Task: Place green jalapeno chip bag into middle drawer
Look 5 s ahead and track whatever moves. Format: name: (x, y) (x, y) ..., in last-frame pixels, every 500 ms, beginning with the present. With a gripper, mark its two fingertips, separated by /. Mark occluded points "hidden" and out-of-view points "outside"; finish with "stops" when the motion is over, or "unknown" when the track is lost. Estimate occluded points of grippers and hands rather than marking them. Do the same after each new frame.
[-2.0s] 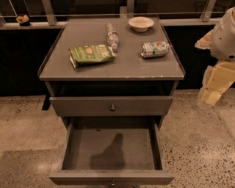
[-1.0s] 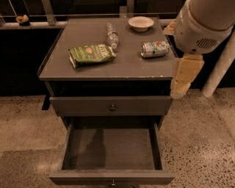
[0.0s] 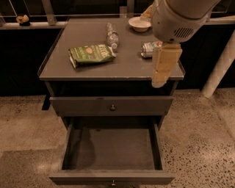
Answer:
robot gripper: (141, 17)/(157, 86) (133, 18)/(148, 76) (113, 23)/(130, 70) (112, 19)/(128, 67) (104, 13)/(121, 60) (93, 5)/(111, 51) (90, 2)/(108, 48) (84, 10)/(103, 53) (77, 22)/(96, 61) (76, 29)/(94, 66) (74, 35)/(93, 70)

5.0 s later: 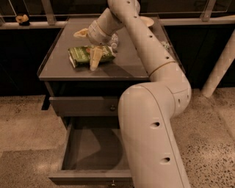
green jalapeno chip bag: (91, 55) (91, 55) (91, 56) (91, 56) (90, 57) (90, 56) (91, 54) (97, 42) (96, 30) (94, 26) (88, 42)
robot gripper: (74, 35)/(93, 70) (75, 37)/(93, 71) (75, 42)/(91, 71) (76, 47)/(89, 70) (77, 53)/(85, 66) (78, 53)/(84, 64) (79, 51)/(83, 61) (84, 35)/(86, 43) (83, 18)/(84, 28) (80, 12)/(80, 23) (73, 26)/(73, 38)

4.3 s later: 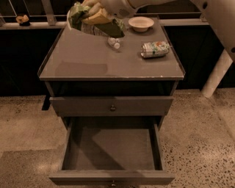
green jalapeno chip bag: (95, 21) (90, 37) (84, 52) (86, 65) (90, 66) (101, 83) (119, 100) (123, 106) (126, 110) (129, 112) (131, 113)
robot gripper: (82, 7)/(83, 18) (75, 21)/(76, 33) (68, 35)/(69, 48) (69, 45)/(70, 60) (74, 46)/(74, 61) (84, 64)/(83, 78) (101, 82)/(99, 94) (105, 87)/(103, 100) (109, 91)/(106, 104) (113, 95)/(110, 106) (116, 97)/(113, 106)

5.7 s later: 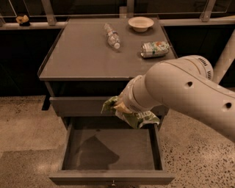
green jalapeno chip bag: (130, 113) (130, 123) (123, 133) (123, 133) (125, 131) (127, 127) (126, 124) (128, 126) (131, 127) (130, 129) (124, 132)
robot gripper: (117, 98)/(114, 106) (117, 109)/(114, 116) (112, 120)/(109, 127) (112, 121)/(109, 127) (114, 118)/(111, 125) (117, 115)/(114, 121) (117, 112)/(114, 118) (120, 113)/(117, 119) (123, 115)/(120, 120) (123, 117)/(120, 122) (117, 121)/(114, 125)

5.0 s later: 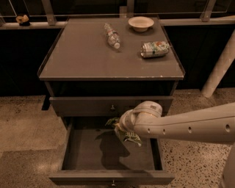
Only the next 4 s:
green jalapeno chip bag: (124, 132) (125, 134) (122, 140) (119, 144) (118, 143) (117, 142) (116, 142) (116, 143) (116, 145)
robot gripper: (117, 121)/(114, 125) (118, 123)/(115, 127) (116, 129)/(112, 134) (113, 134)/(110, 138) (112, 134)/(109, 138) (111, 133)/(108, 137) (111, 133)/(108, 137) (112, 132)/(107, 138) (113, 130)/(105, 141)

